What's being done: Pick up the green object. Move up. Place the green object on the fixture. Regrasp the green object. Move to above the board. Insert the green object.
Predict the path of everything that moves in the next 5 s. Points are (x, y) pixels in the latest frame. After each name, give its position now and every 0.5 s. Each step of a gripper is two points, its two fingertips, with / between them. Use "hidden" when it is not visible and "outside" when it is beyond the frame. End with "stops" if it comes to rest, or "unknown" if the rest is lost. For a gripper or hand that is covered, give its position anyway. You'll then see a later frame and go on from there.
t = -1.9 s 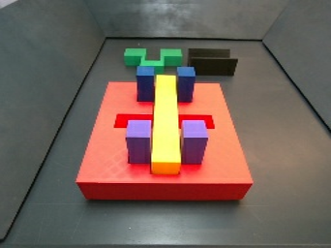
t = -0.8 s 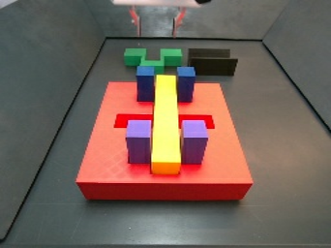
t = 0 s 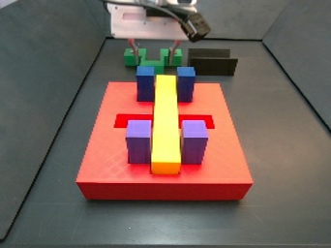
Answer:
green arch-shaped block: (153, 60) (152, 60) (152, 60) (152, 60) (151, 60) (149, 60) (149, 60) (149, 57) (151, 49) (157, 38) (171, 29)
gripper: (168, 63)/(138, 63) (163, 70)/(132, 69) (162, 71)/(132, 69) (162, 71)/(132, 69) (156, 72)/(142, 70) (154, 72)/(141, 70) (154, 73)/(140, 71) (156, 71)/(142, 70) (154, 56)/(139, 54) (163, 47)/(148, 45) (178, 33)/(163, 31)

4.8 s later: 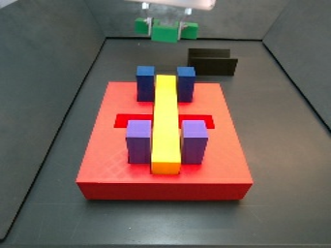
green arch-shaped block: (166, 30) (179, 26) (191, 23) (203, 25) (213, 31) (218, 40) (221, 46) (218, 49) (214, 51) stops
gripper: (172, 37)/(157, 35) (185, 26)/(170, 25) (199, 18)/(183, 18) (216, 24)/(200, 25) (223, 32)/(207, 33) (232, 40)/(217, 41) (233, 46)/(218, 47) (228, 50)/(213, 51) (232, 52)/(204, 53) (238, 44)/(203, 46) (243, 22)/(205, 23)

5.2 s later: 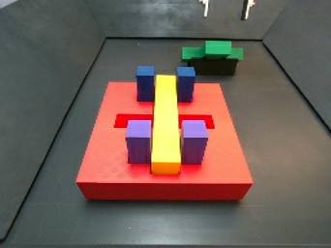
gripper: (244, 17)/(206, 16) (250, 24)/(213, 22) (267, 22)/(228, 24) (265, 20)/(225, 20) (260, 21)/(221, 19) (250, 19)/(213, 17) (244, 22)/(209, 22) (236, 32)/(200, 32) (233, 45)/(199, 46) (233, 52)/(200, 53) (235, 49)/(201, 49)

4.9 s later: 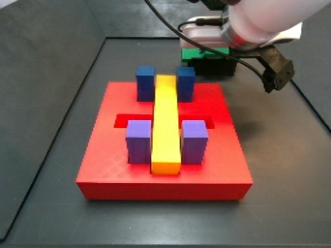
green arch-shaped block: (214, 52) (214, 52) (215, 52) (216, 52) (215, 51) (216, 38) (221, 6) hidden hidden hidden hidden
gripper: (234, 49)/(201, 50) (237, 46)/(204, 47) (230, 51)/(210, 51) (228, 50)/(213, 50) (226, 51)/(211, 51) (223, 52)/(208, 52) (235, 2)/(218, 3) outside outside outside outside

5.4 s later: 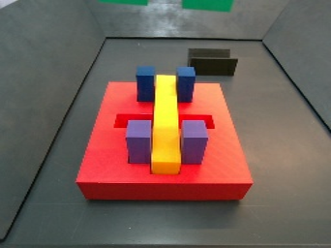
green arch-shaped block: (168, 1) (179, 1) (190, 3) (189, 17) (185, 43) (173, 64) (165, 83) (165, 92) (165, 94) (162, 98) (163, 103)
gripper: outside outside outside outside (203, 22)/(174, 24) (190, 55)/(162, 56) (177, 62)/(149, 65) (176, 74)/(150, 77) (176, 74)/(150, 77) (173, 81)/(147, 83) (173, 90)/(148, 92)

